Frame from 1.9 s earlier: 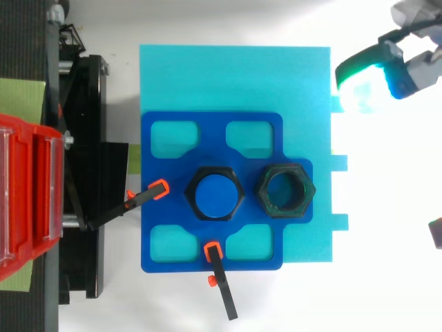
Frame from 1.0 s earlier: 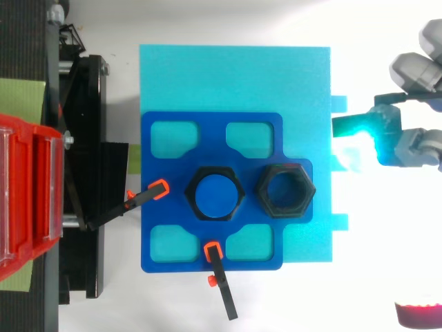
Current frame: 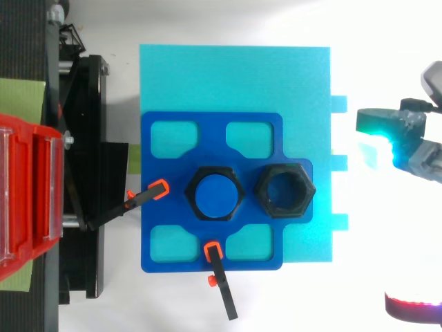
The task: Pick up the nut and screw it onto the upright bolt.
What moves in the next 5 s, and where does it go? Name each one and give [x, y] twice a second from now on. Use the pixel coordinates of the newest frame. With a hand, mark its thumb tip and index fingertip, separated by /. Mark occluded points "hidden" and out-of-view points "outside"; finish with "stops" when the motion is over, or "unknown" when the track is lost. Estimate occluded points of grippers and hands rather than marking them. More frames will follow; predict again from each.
five-fingered robot hand: [398, 278]/[363, 144] [360, 260]/[336, 140] [326, 242]/[307, 134] [307, 233]/[287, 130] [304, 239]/[284, 132] [302, 243]/[282, 133] [304, 240]/[285, 133] [297, 239]/[280, 137] [295, 238]/[279, 141] [294, 230]/[284, 151] [295, 234]/[284, 156]

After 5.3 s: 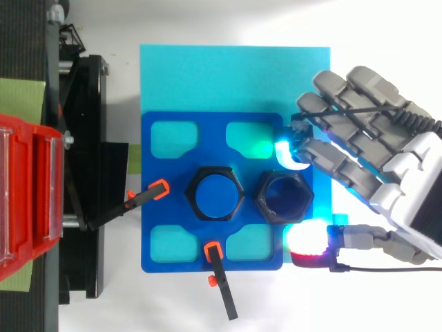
black hex nut: [285, 197] [294, 192] [303, 186] [260, 205] [224, 209] [217, 203] [221, 200] [219, 200] [216, 200] stops
five-fingered robot hand: [295, 236]/[284, 158] [309, 237]/[289, 147] [324, 238]/[295, 135] [289, 260]/[248, 145] [254, 259]/[210, 151] [245, 248]/[203, 152] [248, 243]/[206, 153] [247, 242]/[205, 153] [244, 240]/[203, 153] stops

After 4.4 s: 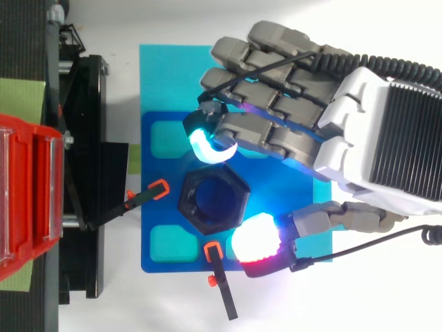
five-fingered robot hand: [242, 238]/[201, 153] [243, 237]/[201, 153] [244, 235]/[202, 153] [244, 234]/[201, 150] [244, 234]/[199, 146] [244, 238]/[188, 146] [244, 254]/[169, 145] [239, 279]/[155, 159] [234, 293]/[155, 174] [234, 286]/[164, 175] [235, 277]/[173, 175]

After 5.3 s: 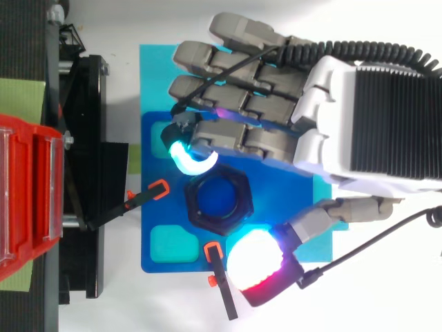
five-fingered robot hand: [239, 262]/[184, 165] [241, 262]/[167, 158] [243, 262]/[151, 152] [243, 288]/[142, 174] [246, 279]/[155, 173] [243, 265]/[163, 169] [236, 262]/[165, 172] [237, 246]/[164, 159] [240, 222]/[162, 136] [239, 247]/[141, 153] [232, 273]/[133, 179]

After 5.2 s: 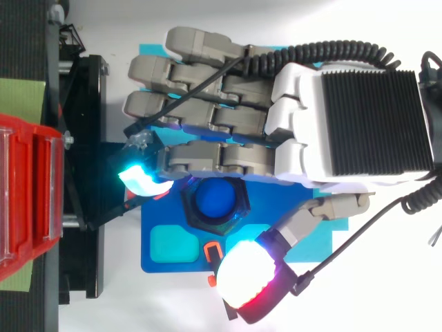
five-fingered robot hand: [229, 278]/[133, 187] [230, 284]/[148, 200] [233, 268]/[161, 189] [239, 236]/[181, 162] [238, 229]/[160, 149] [228, 253]/[128, 165] [225, 270]/[150, 191] [226, 263]/[164, 190] [227, 243]/[175, 174] [226, 226]/[186, 163] [226, 215]/[181, 153]

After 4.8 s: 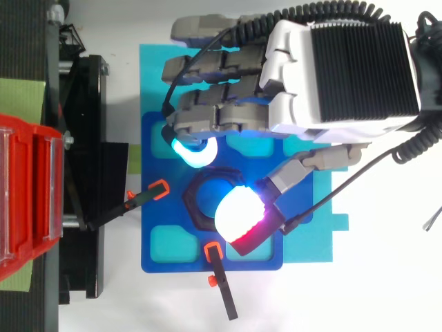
five-fingered robot hand: [225, 216]/[191, 159] [228, 214]/[166, 143] [231, 212]/[141, 128] [224, 252]/[122, 163] [226, 274]/[133, 191] [234, 278]/[144, 201] [237, 272]/[153, 200] [240, 260]/[163, 192] [243, 245]/[174, 178] [244, 227]/[192, 164] [244, 219]/[198, 157]

